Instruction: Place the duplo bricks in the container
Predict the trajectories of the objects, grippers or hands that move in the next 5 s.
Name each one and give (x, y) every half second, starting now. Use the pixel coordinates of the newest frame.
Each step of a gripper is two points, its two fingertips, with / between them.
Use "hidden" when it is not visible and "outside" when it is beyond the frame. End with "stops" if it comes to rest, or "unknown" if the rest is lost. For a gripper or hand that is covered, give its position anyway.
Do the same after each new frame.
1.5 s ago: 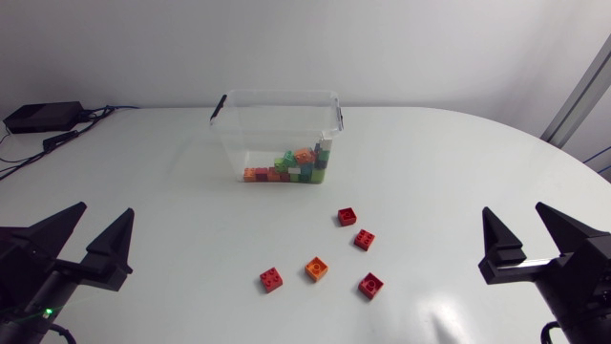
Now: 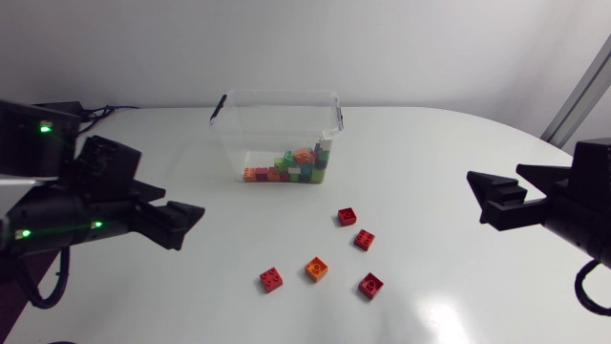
red duplo brick: (271, 280) (271, 280) (271, 280) hidden hidden (268, 249) (259, 188) (255, 124) (260, 139) (264, 155) hidden
red duplo brick: (370, 286) (370, 286) (370, 286) (370, 286) (370, 286) (370, 286) (369, 276) (361, 226) (336, 167) (311, 107) hidden
robot's left gripper: (165, 198)/(205, 219) (220, 231)/(242, 268) (249, 249)/(265, 287) (255, 268)/(269, 301) (263, 282)/(271, 297) (258, 258)/(265, 271) (252, 194)/(261, 205) (246, 121)/(257, 127) (247, 82)/(265, 89) (194, 54)/(233, 67) (204, 114)/(240, 138)
robot's right gripper: (459, 182)/(510, 175) (428, 219)/(472, 200) (401, 238)/(435, 209) (386, 263)/(415, 232) (372, 291)/(396, 260) (361, 305)/(381, 276) (368, 300)/(377, 287) (358, 237)/(368, 226) (328, 165)/(339, 157) (306, 119)/(317, 113) (292, 110)/(305, 103)

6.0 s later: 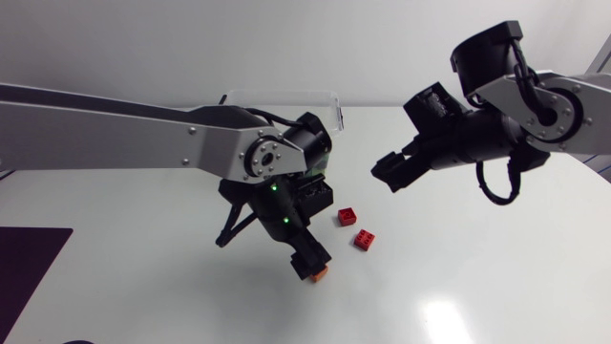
orange duplo brick: (316, 269) (315, 269) (314, 269) (305, 255) (287, 189) (276, 121) (258, 99) (276, 158) (276, 158) hidden hidden
red duplo brick: (364, 240) (364, 240) (364, 240) (364, 240) (365, 238) (365, 219) (349, 163) (321, 112) (295, 97) hidden hidden
robot's left gripper: (291, 244)/(314, 278) (298, 258)/(321, 288) (303, 265)/(316, 282) (295, 261)/(304, 272) (271, 191)/(282, 201) (266, 119)/(278, 125) (248, 106)/(262, 111) (214, 86)/(248, 97) (199, 97)/(238, 116) (261, 156)/(287, 189) (307, 189)/(326, 224)
robot's right gripper: (369, 181)/(401, 159) (381, 235)/(411, 209) (371, 257)/(396, 228) (359, 258)/(379, 230) (358, 252)/(369, 237) (365, 233)/(372, 224) (343, 175)/(352, 166) (316, 122)/(326, 115) (293, 104)/(303, 98) (308, 120)/(335, 107) (379, 182)/(409, 156)

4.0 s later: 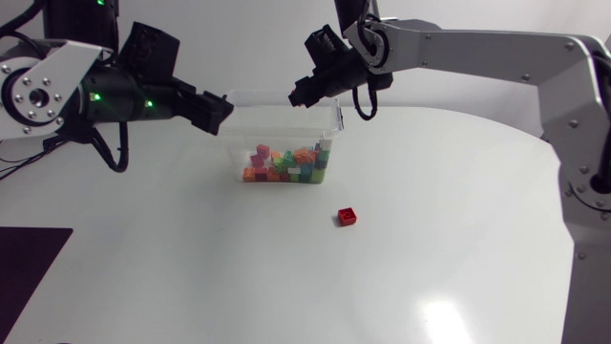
red duplo brick: (295, 97) hidden hidden hidden hidden hidden hidden hidden (287, 148) stops
red duplo brick: (347, 217) (347, 217) (347, 217) hidden hidden (349, 220) (329, 205) (311, 150) (274, 90) (250, 106) (247, 124)
robot's left gripper: (199, 97)/(238, 116) (261, 156)/(287, 189) (307, 189)/(326, 224) (332, 199)/(348, 230) (340, 206)/(354, 234) (338, 224)/(344, 236) (318, 211)/(323, 222) (300, 160)/(307, 170) (270, 95)/(280, 103) (242, 107)/(254, 113) (206, 94)/(236, 107)
robot's right gripper: (293, 104)/(303, 98) (308, 120)/(335, 107) (379, 182)/(409, 156) (400, 285)/(418, 243) (409, 338)/(415, 284) outside/(405, 323) outside/(387, 342) outside (371, 326)/(369, 307) (337, 233)/(340, 218) (302, 138)/(309, 128)

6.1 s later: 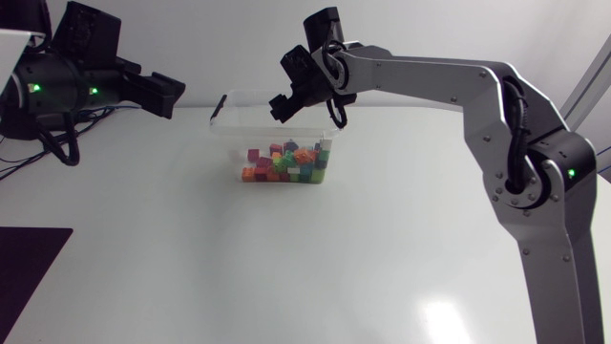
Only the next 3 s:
robot's left gripper: (143, 74)/(189, 94) (117, 105)/(166, 125) (87, 124)/(143, 145) (86, 150)/(142, 167) (84, 172)/(139, 186) (78, 195)/(133, 203) (81, 212)/(133, 216)
robot's right gripper: (274, 114)/(297, 98) (350, 87)/(384, 69) (441, 109)/(488, 93) (478, 158)/(532, 143) (488, 185)/(547, 168) (484, 202)/(543, 194) (478, 213)/(531, 212)

